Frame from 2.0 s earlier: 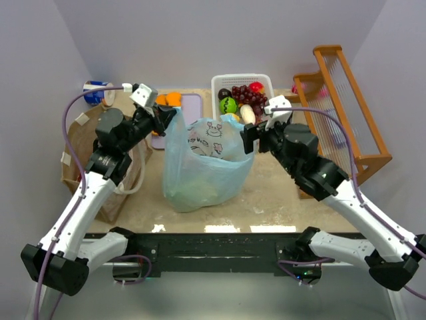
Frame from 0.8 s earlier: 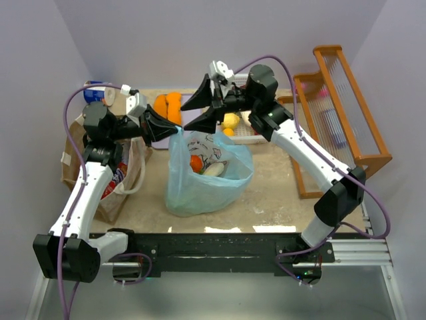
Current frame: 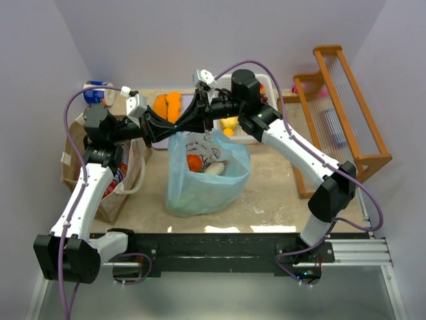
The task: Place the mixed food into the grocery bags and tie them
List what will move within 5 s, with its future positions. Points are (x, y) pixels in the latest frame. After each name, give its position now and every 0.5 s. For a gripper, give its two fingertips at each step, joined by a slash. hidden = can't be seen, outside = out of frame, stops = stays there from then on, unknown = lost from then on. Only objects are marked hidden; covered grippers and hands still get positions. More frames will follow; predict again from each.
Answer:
light blue plastic bag: (206, 174) (206, 174) (205, 172) (205, 170) (206, 169) (207, 165) (202, 163) (202, 163) (213, 147) (202, 152) (194, 158)
robot's left gripper: (181, 128)/(181, 128) (178, 124)/(180, 128) (167, 116)/(179, 135) (182, 120)/(192, 136) (190, 130)/(198, 145) (195, 141)/(195, 141) (186, 137)/(186, 137) (186, 137)/(186, 137) (177, 122)/(177, 122) (181, 118)/(181, 118) (181, 121)/(181, 121)
robot's right gripper: (176, 128)/(176, 124) (178, 123)/(178, 123) (181, 117)/(181, 117) (183, 116)/(183, 116) (184, 111)/(184, 111) (185, 115)/(189, 105) (223, 129)/(238, 103) (222, 129)/(227, 120) (261, 100)/(261, 100) (223, 126)/(223, 126) (206, 141)/(214, 114)

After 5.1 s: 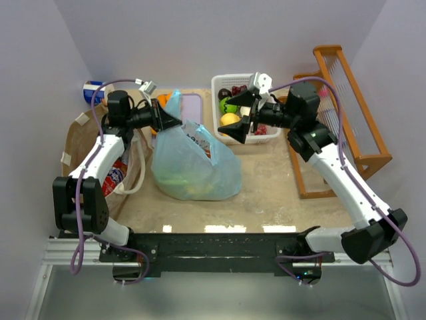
light blue plastic bag: (192, 159) (192, 160) (193, 161) (193, 162) (193, 163) (193, 163) (196, 160) (196, 163) (196, 165) stops
robot's right gripper: (217, 130)/(224, 103) (217, 148)/(208, 122) (213, 149)/(205, 123) (205, 156)/(197, 132) (194, 167)/(186, 150) (192, 164)/(192, 164) (219, 135)/(219, 135) (227, 140)/(227, 140) (223, 166)/(225, 147) (211, 172)/(218, 150) (204, 171)/(216, 150)

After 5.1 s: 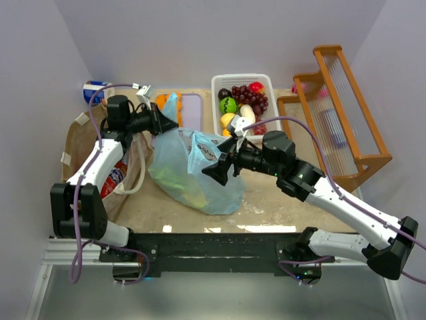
light blue plastic bag: (196, 167) (196, 170) (197, 175) (197, 177) (198, 176) (199, 175) (199, 174) (199, 174) stops
robot's left gripper: (178, 124)/(178, 124) (181, 126)/(181, 126) (195, 142)/(195, 142) (194, 151)/(194, 151) (194, 155)/(194, 155) (191, 150)/(193, 161) (193, 147)/(194, 160) (196, 148)/(196, 156) (198, 150)/(198, 150) (202, 152)/(202, 152) (203, 153)/(203, 153)
robot's right gripper: (202, 170)/(215, 149) (204, 156)/(205, 155) (200, 162)/(200, 161) (196, 161)/(196, 161) (199, 150)/(199, 150) (203, 143)/(203, 143) (202, 145)/(202, 145) (201, 145)/(201, 145) (202, 150)/(201, 144) (203, 126)/(208, 112) (194, 126)/(197, 123)

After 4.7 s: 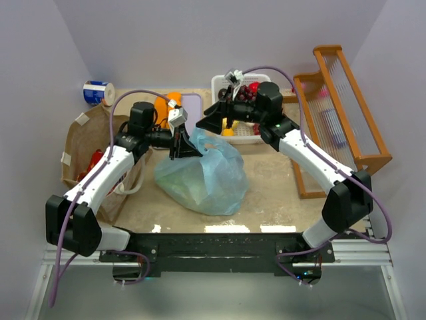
robot's left gripper: (203, 153)/(203, 153) (200, 144)/(202, 154) (187, 123)/(196, 145) (195, 115)/(202, 136) (202, 131)/(202, 131) (199, 130)/(199, 130) (197, 126)/(197, 126) stops
robot's right gripper: (196, 124)/(203, 113) (198, 124)/(198, 124) (198, 124)/(198, 124) (198, 124)/(198, 124) (202, 128)/(202, 128) (209, 129)/(209, 129) (201, 144)/(206, 136) (193, 157)/(201, 142) (195, 149)/(205, 137) (189, 153)/(199, 138) (187, 143)/(189, 140)

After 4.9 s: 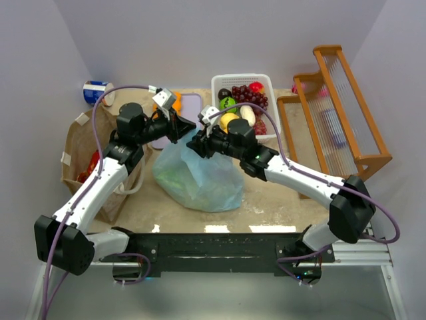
robot's left gripper: (195, 125)/(195, 125) (184, 120)/(189, 125) (181, 115)/(188, 134) (190, 123)/(198, 144) (200, 140)/(204, 154) (199, 151)/(199, 151) (197, 148)/(197, 148) (197, 149)/(197, 149) (198, 150)/(198, 150) (192, 147)/(195, 151) (180, 139)/(189, 155)
robot's right gripper: (187, 144)/(190, 139) (190, 136)/(190, 136) (202, 153)/(202, 153) (213, 141)/(213, 141) (212, 138)/(212, 138) (210, 162)/(217, 139) (200, 164)/(204, 143) (202, 165)/(208, 144) (199, 166)/(202, 146) (200, 161)/(200, 161) (203, 155)/(203, 155)

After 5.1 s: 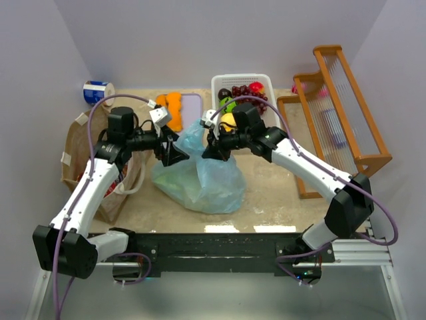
light blue plastic bag: (200, 173) (200, 174) (200, 174) (200, 172) (200, 171) (203, 169) (206, 167) stops
robot's left gripper: (181, 139)/(189, 155) (192, 144)/(195, 150) (196, 146)/(196, 146) (195, 143)/(195, 143) (195, 144)/(195, 144) (202, 149)/(202, 149) (200, 147)/(200, 147) (201, 152)/(201, 152) (200, 150)/(202, 152) (197, 130)/(206, 147) (200, 124)/(210, 140)
robot's right gripper: (203, 156)/(203, 156) (202, 158)/(202, 157) (202, 163)/(213, 140) (193, 164)/(212, 145) (199, 165)/(216, 148) (217, 142)/(219, 139) (215, 148)/(232, 130) (204, 127)/(219, 116) (201, 127)/(201, 127) (205, 128)/(205, 128) (209, 128)/(209, 128)

